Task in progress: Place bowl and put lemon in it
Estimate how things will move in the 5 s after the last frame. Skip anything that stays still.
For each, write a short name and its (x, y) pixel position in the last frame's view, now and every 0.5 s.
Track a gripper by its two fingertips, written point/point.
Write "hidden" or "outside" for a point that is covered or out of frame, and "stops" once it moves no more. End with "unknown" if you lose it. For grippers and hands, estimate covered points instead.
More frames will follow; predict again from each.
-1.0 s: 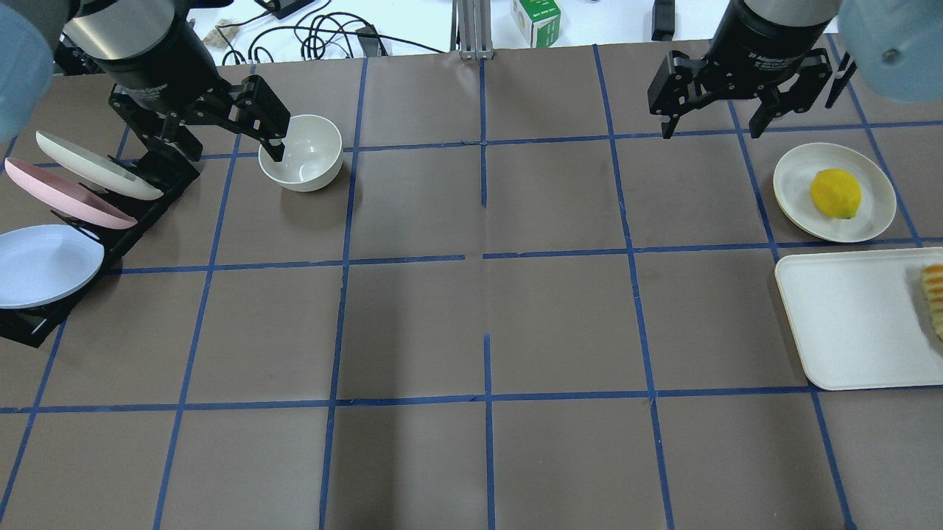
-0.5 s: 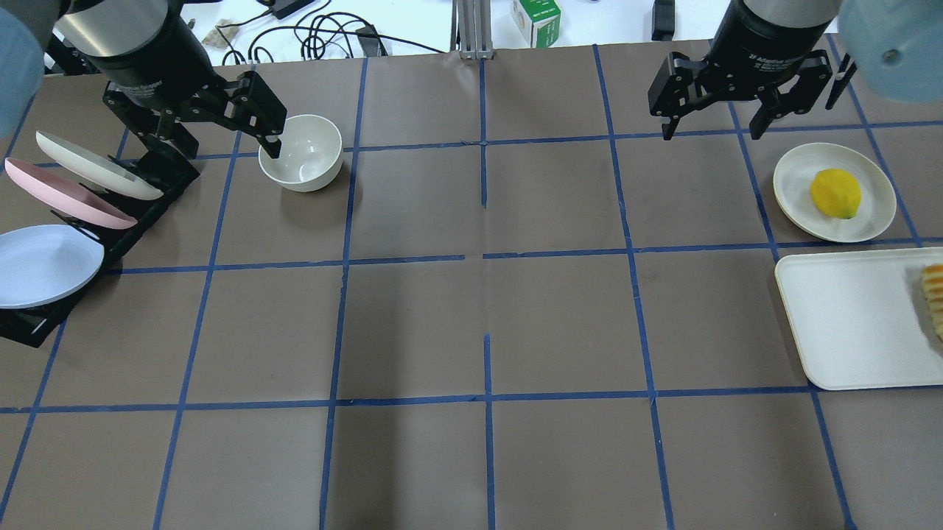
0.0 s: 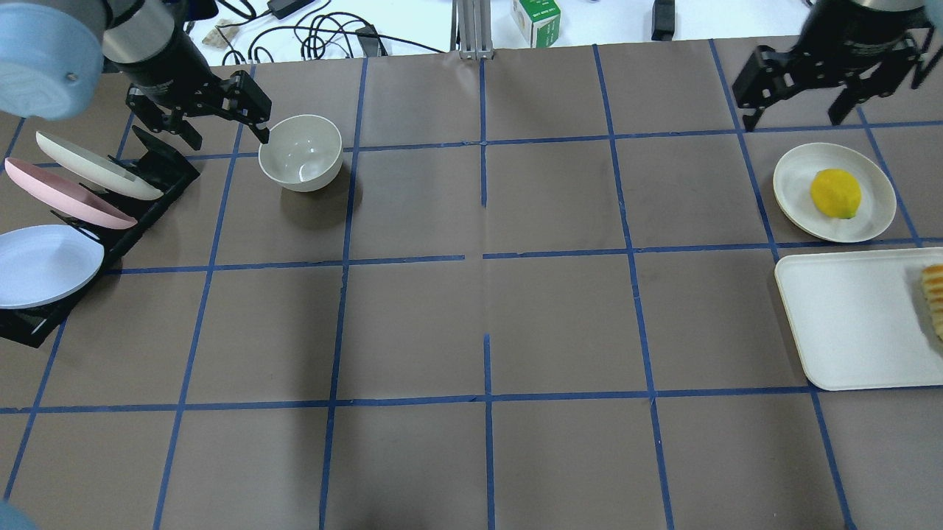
white bowl: (301, 153) (301, 153) (301, 153) (302, 153) (307, 152) (344, 154) (480, 213) (486, 228) stops
yellow lemon: (835, 193) (835, 193) (835, 193) (835, 193) (835, 193) (843, 189) (922, 146) (897, 138) (723, 135) (587, 149) (502, 175)
robot's left gripper: (202, 144)/(263, 138) (223, 146)/(272, 141) (243, 159)/(283, 155) (267, 164)/(272, 164) (272, 156)/(272, 156) (361, 173)/(361, 173) (437, 223)/(437, 223) (448, 238)/(448, 238) (386, 203)/(435, 195) (240, 151)/(308, 149) (213, 147)/(285, 144)
robot's right gripper: (750, 125)/(828, 120) (879, 124)/outside (854, 136)/(912, 126) (810, 175)/(857, 166) (805, 190)/(843, 183) (828, 179)/(858, 173) (888, 143)/(929, 136) (870, 131)/(917, 126) (692, 126)/(737, 127) (553, 140)/(595, 144) (477, 169)/(514, 171)

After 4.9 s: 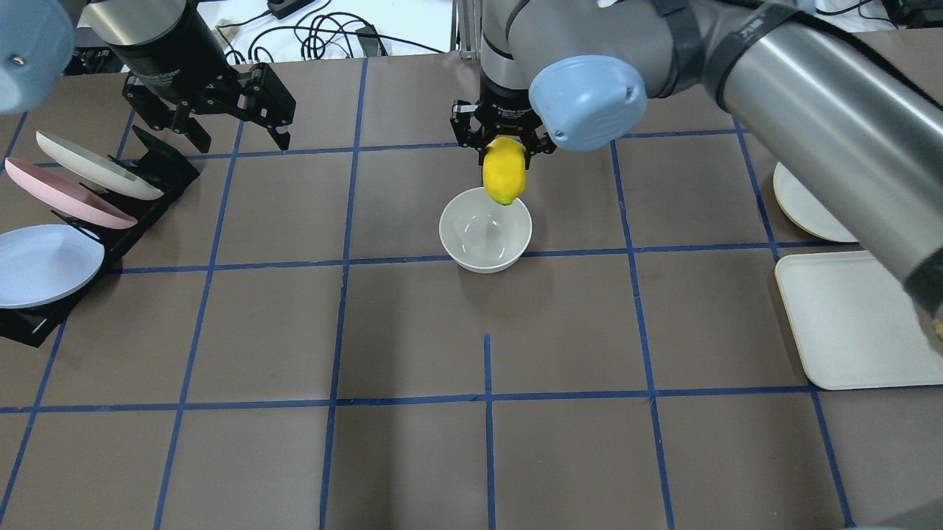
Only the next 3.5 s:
yellow lemon: (504, 169) (493, 203) (490, 222) (492, 233) stops
robot's right gripper: (482, 162)/(520, 166) (469, 197)/(502, 198) (472, 222)/(504, 222) (470, 215)/(513, 214) (502, 158)/(566, 157) (553, 160)/(631, 156) (599, 147)/(678, 145) (623, 150)/(702, 145)

